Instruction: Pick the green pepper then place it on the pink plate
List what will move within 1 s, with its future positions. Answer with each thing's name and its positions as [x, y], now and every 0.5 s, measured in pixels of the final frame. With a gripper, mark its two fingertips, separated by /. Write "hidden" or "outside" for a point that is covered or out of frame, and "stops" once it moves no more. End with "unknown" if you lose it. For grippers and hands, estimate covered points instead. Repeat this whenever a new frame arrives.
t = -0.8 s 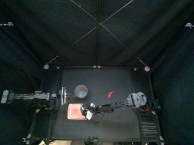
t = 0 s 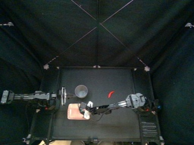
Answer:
right gripper: [81, 114]/[83, 110] [87, 113]/[88, 109] [95, 117]/[95, 111]

